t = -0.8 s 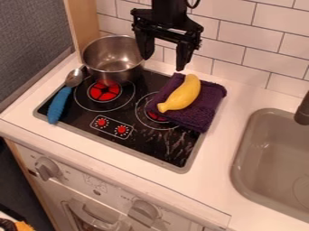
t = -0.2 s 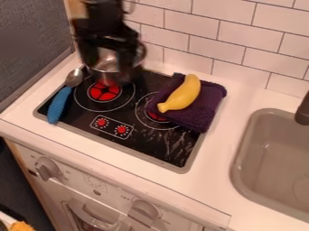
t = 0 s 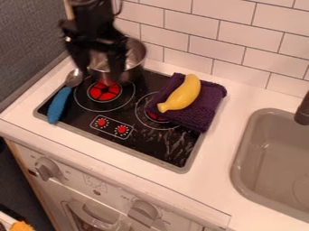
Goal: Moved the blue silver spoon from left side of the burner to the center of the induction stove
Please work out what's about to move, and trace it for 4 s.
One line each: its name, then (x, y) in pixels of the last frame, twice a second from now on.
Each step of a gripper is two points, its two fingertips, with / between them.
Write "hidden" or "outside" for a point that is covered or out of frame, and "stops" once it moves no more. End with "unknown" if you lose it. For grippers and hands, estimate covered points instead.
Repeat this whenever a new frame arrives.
blue-handled silver spoon: (64, 96) (64, 96) (64, 96) (65, 96) (54, 87) (51, 78) (92, 104) (110, 118) (112, 122)
black robot gripper: (83, 71)/(116, 81) (63, 91)/(94, 99) (49, 104)/(78, 111) (49, 107)/(72, 112) (38, 100)/(57, 103) (34, 90)/(56, 95) (75, 114)/(95, 119) (93, 128)/(111, 134) (95, 133)/(116, 140)

